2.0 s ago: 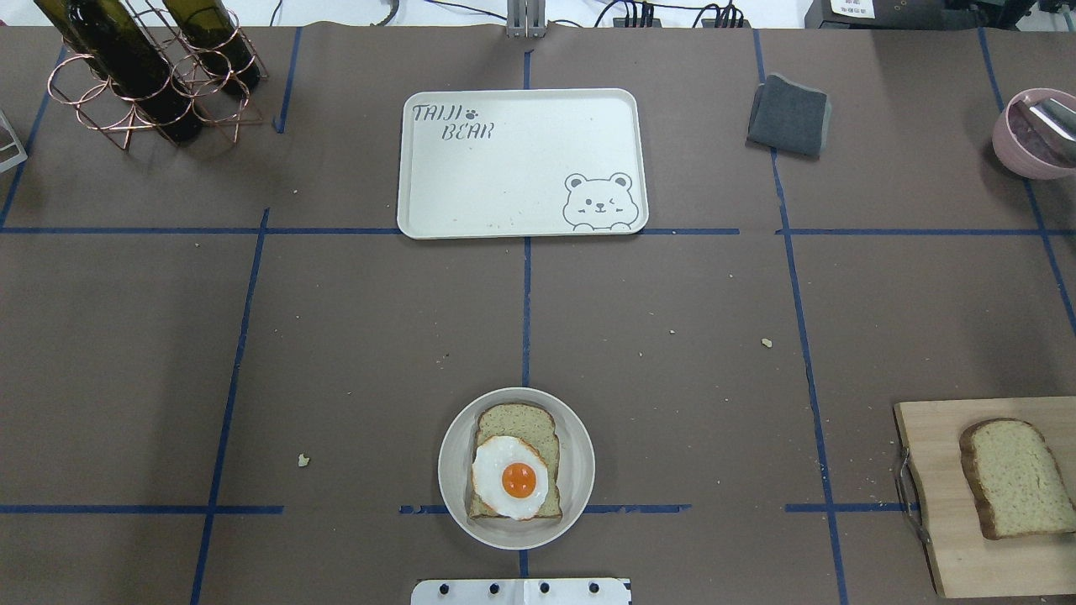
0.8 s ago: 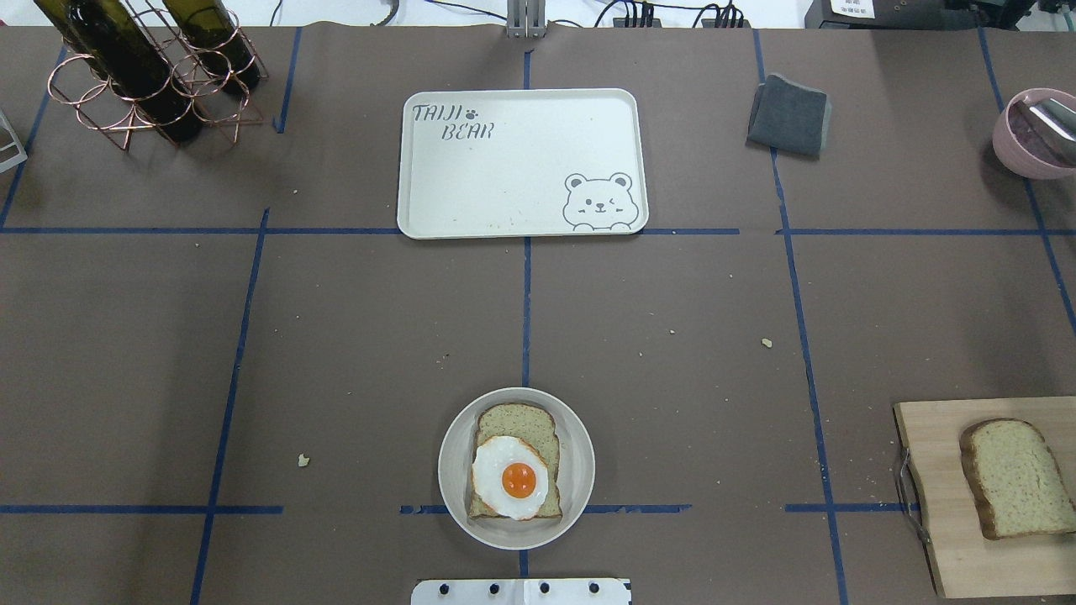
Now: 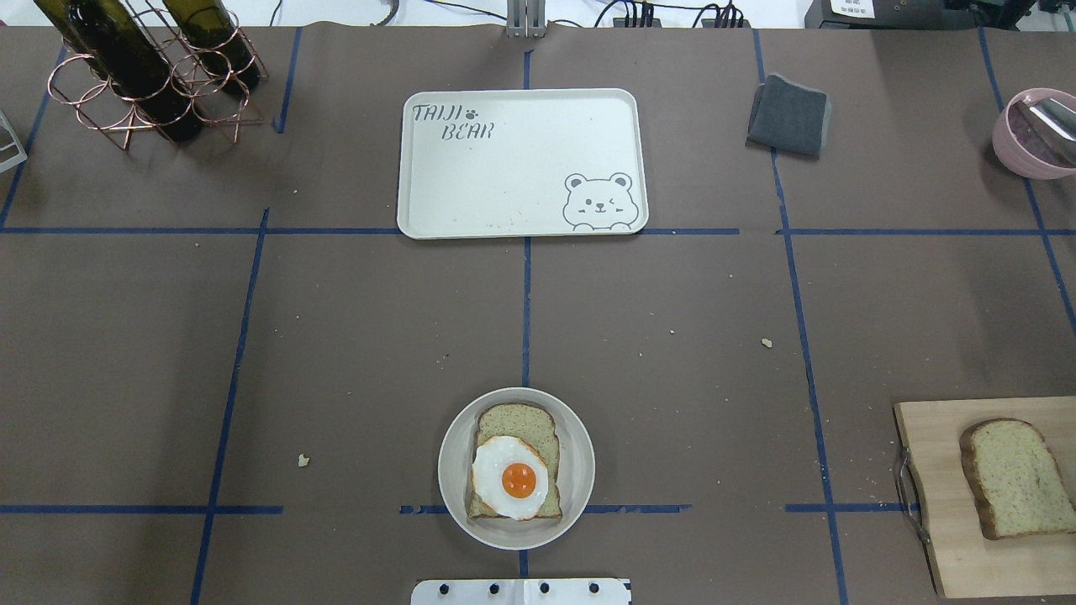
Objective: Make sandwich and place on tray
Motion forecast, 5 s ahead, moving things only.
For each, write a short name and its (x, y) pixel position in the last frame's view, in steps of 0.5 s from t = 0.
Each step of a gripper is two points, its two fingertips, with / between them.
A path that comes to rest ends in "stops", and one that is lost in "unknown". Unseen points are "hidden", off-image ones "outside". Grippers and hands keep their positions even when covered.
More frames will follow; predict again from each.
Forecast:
plain bread slice: (1019, 479) (1019, 479) (1019, 479) (1017, 481) (1014, 484) (1009, 488) (999, 489) (897, 468) (725, 430) (581, 429) (514, 467)
robot's right gripper: outside (1074, 426)/outside (1054, 453)/outside (1039, 465)/(1070, 455) (1042, 468)/(1051, 465) (1046, 471)/(1049, 469) (1037, 474)/(1038, 474) (946, 409)/(947, 409) (761, 348)/(762, 348) (610, 421)/(613, 421) (549, 453)/(551, 453)

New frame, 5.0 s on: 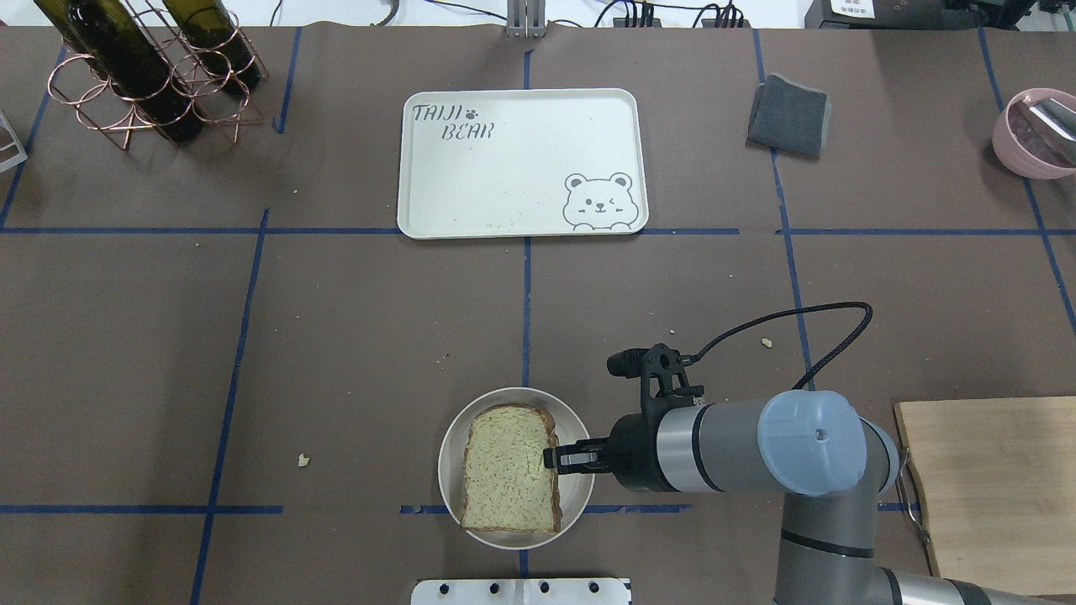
plain bread slice: (509, 469) (518, 455) stops
robot's left gripper: outside outside outside outside outside (132, 200)/(178, 220) (321, 325)/(379, 323) (392, 403)/(441, 394) (414, 445)/(460, 437) (433, 460)/(454, 457) (439, 464)/(457, 461)
robot's right gripper: (549, 452)/(551, 452) (559, 439)/(562, 439) (556, 410)/(595, 407) (621, 345)/(686, 338) (769, 278)/(831, 258) (970, 260)/(1034, 236) outside outside outside stops

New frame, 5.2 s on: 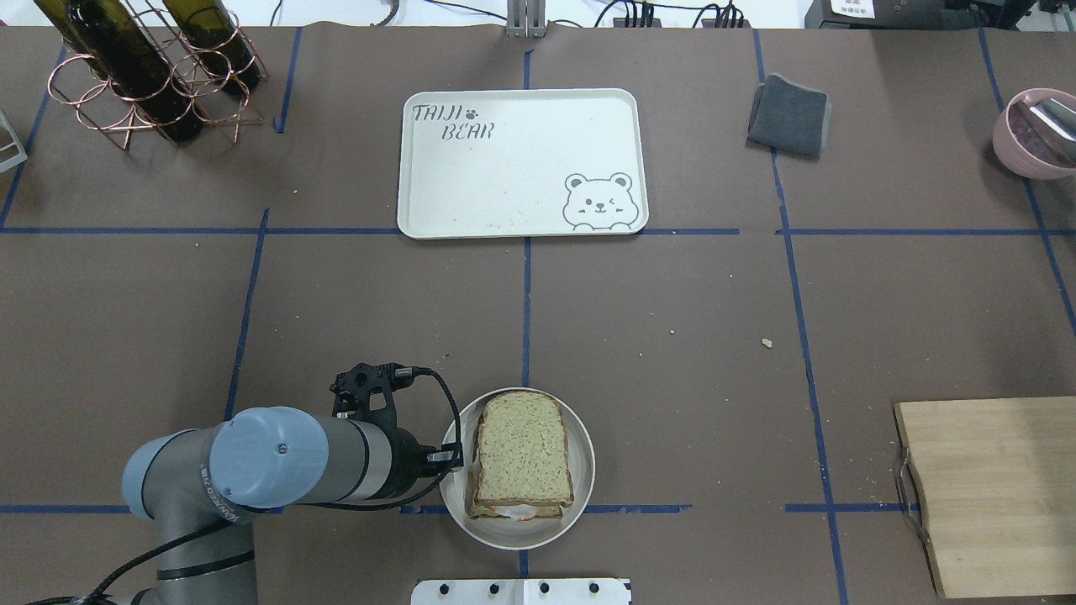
plain bread slice: (523, 449) (529, 447) (535, 404) (526, 286) (526, 163) (518, 139) (516, 129) stops
round white plate: (516, 467) (521, 466) (527, 422) (521, 306) (519, 181) (511, 154) stops
plain bread slice: (516, 462) (521, 461) (527, 420) (521, 304) (519, 181) (513, 156) stops
fried egg: (509, 477) (517, 476) (524, 434) (519, 315) (517, 189) (511, 162) (513, 151) stops
robot's left gripper: (441, 466)/(458, 464) (450, 468)/(452, 467) (457, 441)/(460, 441) (447, 317)/(449, 316) (451, 187)/(453, 186) (454, 160)/(457, 159) (438, 138)/(468, 132) (333, 127)/(390, 125) (115, 159)/(177, 179) outside outside

